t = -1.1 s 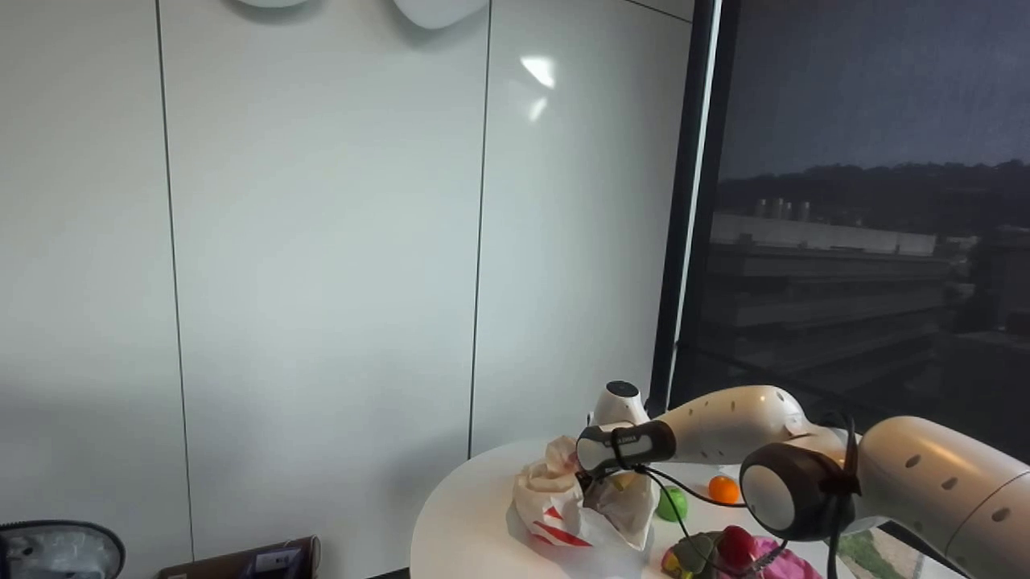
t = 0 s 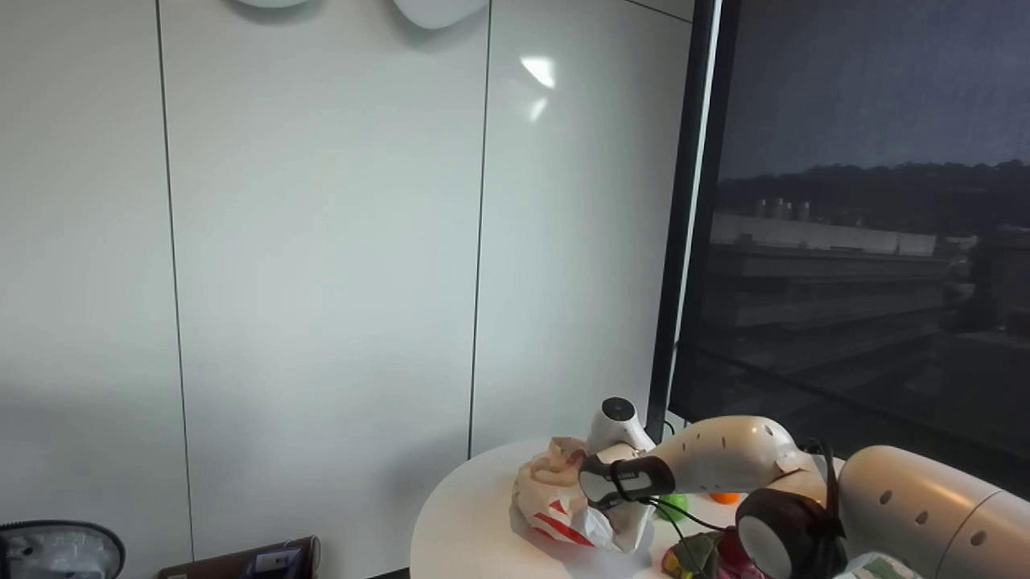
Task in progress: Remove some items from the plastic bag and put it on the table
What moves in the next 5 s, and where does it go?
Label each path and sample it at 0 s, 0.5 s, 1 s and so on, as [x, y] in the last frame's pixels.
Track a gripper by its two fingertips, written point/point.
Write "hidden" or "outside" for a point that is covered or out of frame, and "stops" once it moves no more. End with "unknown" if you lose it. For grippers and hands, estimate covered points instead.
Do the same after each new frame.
gripper: [604, 476]/[578, 491] [612, 478]/[585, 492] [614, 480]/[586, 494] [614, 485]/[586, 498] [610, 482]/[583, 496] [606, 478]/[578, 491] [606, 478]/[580, 490] [598, 483]/[585, 489] [600, 484]/[583, 492] [612, 473]/[585, 485] [631, 452]/[604, 464]

